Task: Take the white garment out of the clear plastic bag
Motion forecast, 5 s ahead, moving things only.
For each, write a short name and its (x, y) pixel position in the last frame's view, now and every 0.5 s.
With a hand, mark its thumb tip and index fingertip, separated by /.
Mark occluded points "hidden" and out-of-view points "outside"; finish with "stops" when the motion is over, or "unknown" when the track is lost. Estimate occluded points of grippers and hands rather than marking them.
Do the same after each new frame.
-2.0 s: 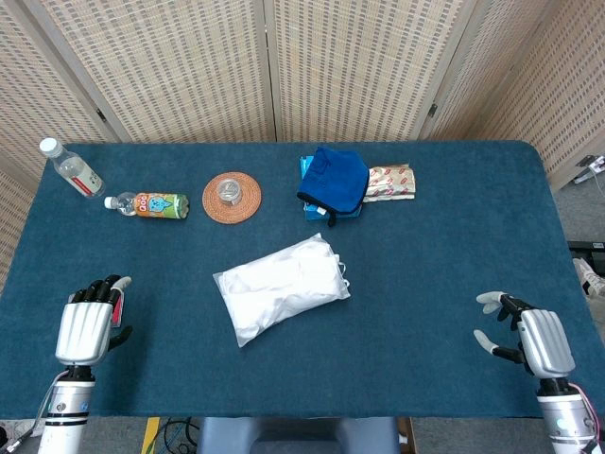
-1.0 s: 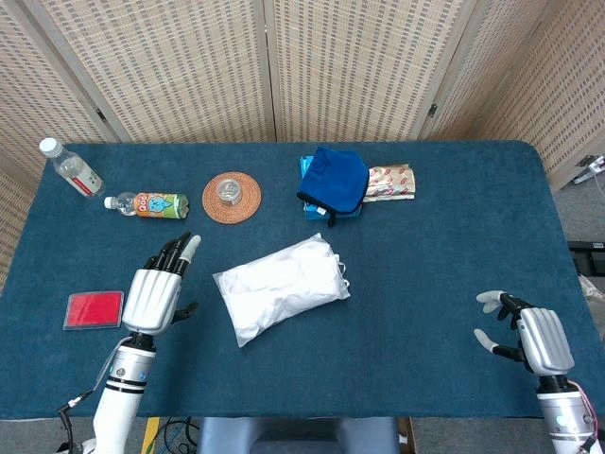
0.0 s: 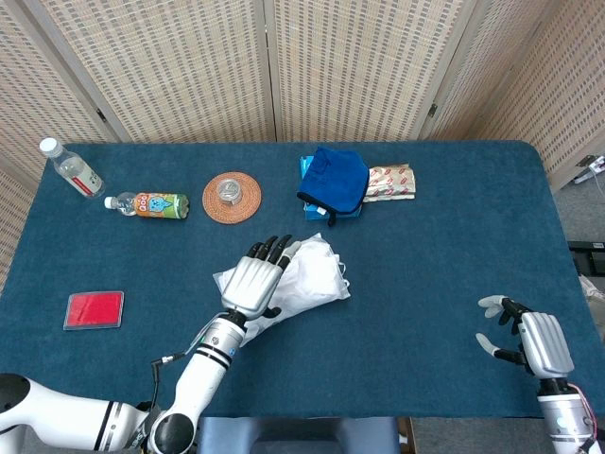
left robot hand: (279, 310)/(300, 244) (280, 315)/(298, 252) (278, 316)/(295, 254) (271, 313)/(285, 254) (251, 305)/(264, 243) (266, 303)/(283, 240) (267, 305)/(284, 246) (267, 308)/(286, 253) (270, 306)/(290, 253) (274, 300)/(290, 257) (277, 295)/(291, 255)
right robot hand: (477, 335)/(479, 303) (477, 337)/(478, 305) (475, 339)/(476, 306) (472, 339)/(473, 307) (468, 339)/(469, 308) (464, 339)/(465, 310) (469, 339)/(470, 313) (467, 339)/(469, 315) (465, 339)/(467, 316) (462, 338)/(464, 315) (457, 328)/(460, 305)

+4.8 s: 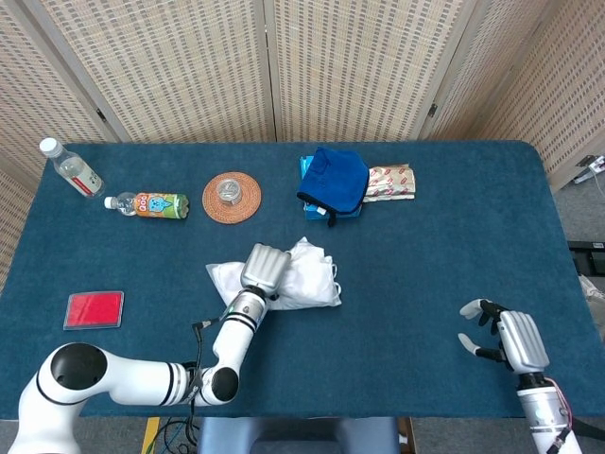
clear plastic bag: (277, 280) (281, 276) (286, 275) (293, 277) (297, 278) (299, 280) (302, 281) (302, 282) (301, 283) (299, 285) (305, 283)
white garment: (281, 279) (286, 275) (292, 273) (299, 275) (303, 276) (305, 278) (308, 278) (308, 279) (307, 280) (306, 281) (312, 280)
left robot hand: (276, 297)/(290, 256) (278, 293)/(293, 252) (281, 292)/(297, 250) (285, 294)/(305, 252) (289, 295)/(309, 253) (289, 298)/(305, 253) (291, 300)/(308, 254) (291, 299)/(311, 253) (290, 299)/(309, 253) (289, 301)/(304, 254) (282, 301)/(300, 247)
right robot hand: (459, 335)/(461, 313) (454, 317)/(458, 292) (439, 297)/(444, 263) (405, 283)/(406, 242) (376, 281)/(371, 240) (369, 285)/(363, 244) (365, 291)/(354, 243) (357, 295)/(341, 240) (352, 291)/(338, 243) (353, 287)/(338, 233) (354, 282)/(341, 228)

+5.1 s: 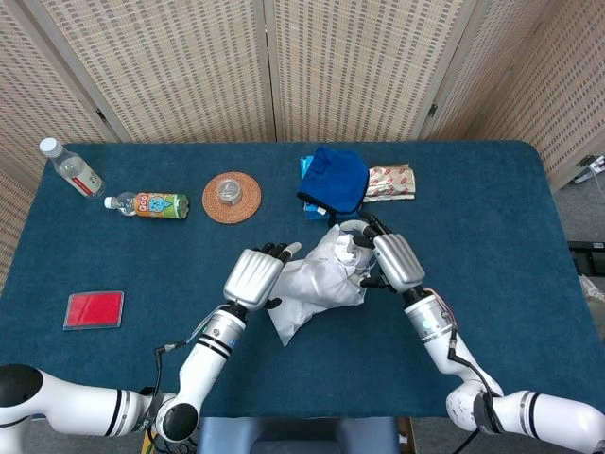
left robot hand: (280, 301)/(300, 245) (278, 305)/(298, 254) (281, 312)/(298, 274) (278, 318)/(297, 287) (277, 327)/(301, 300) (280, 333)/(302, 312) (284, 334)/(305, 317) (287, 334)/(305, 319) (287, 334)/(301, 322) (287, 333)/(301, 319) (289, 331)/(300, 316)
right robot hand: (354, 281)/(341, 228) (354, 271)/(344, 223) (355, 269)/(346, 224) (358, 266)/(353, 225) (361, 264)/(356, 222) (363, 262)/(358, 220) (364, 263)/(360, 221) stops

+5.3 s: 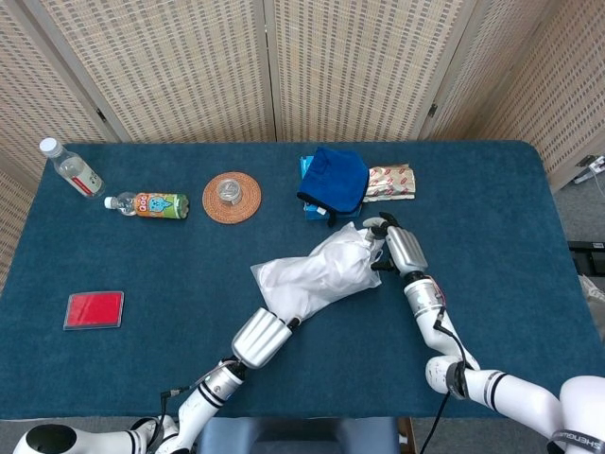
clear plastic bag: (316, 276) (316, 275) (316, 275) (317, 276) (317, 275) (317, 275) (318, 276) (319, 278) (317, 279) (302, 278) (283, 275)
white garment: (324, 272) (324, 271) (325, 271) (325, 272) (325, 272) (325, 272) (325, 273) (329, 275) (343, 274) (374, 266) (399, 261)
left robot hand: (289, 331)/(299, 319) (288, 326)/(295, 312) (287, 325)/(294, 311) (287, 326)/(293, 311) (287, 325)/(294, 311) (287, 323)/(295, 309) (285, 321)/(293, 307) (279, 319)/(287, 306) (267, 312)/(273, 299) (245, 301)/(251, 288) (224, 295)/(230, 281)
right robot hand: (368, 265)/(363, 225) (368, 265)/(363, 225) (368, 266)/(364, 226) (368, 267)/(363, 228) (368, 267)/(363, 229) (368, 268)/(363, 230) (369, 269)/(364, 231) (378, 269)/(375, 231) (400, 266)/(399, 229) (429, 254)/(433, 218) (455, 246)/(463, 210)

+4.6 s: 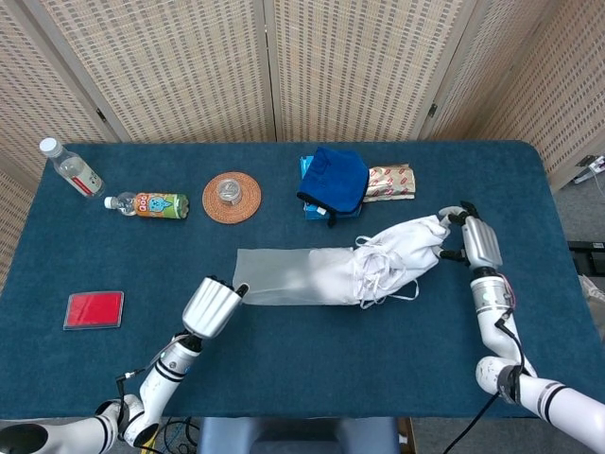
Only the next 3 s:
clear plastic bag: (299, 277) (278, 274) (262, 272) (258, 272) (258, 272) (257, 277) (256, 278)
white garment: (380, 264) (404, 260) (413, 258) (410, 257) stops
left robot hand: (241, 299)/(247, 286) (220, 293)/(226, 280) (203, 288)/(209, 274) (196, 292)/(208, 255) (193, 293)/(208, 240) (187, 288)/(189, 238) (153, 296)/(150, 248)
right robot hand: (435, 252)/(441, 216) (461, 245)/(468, 208) (466, 244)/(475, 205) (448, 246)/(461, 204) (429, 250)/(442, 206) (413, 280)/(416, 228) (420, 304)/(420, 250)

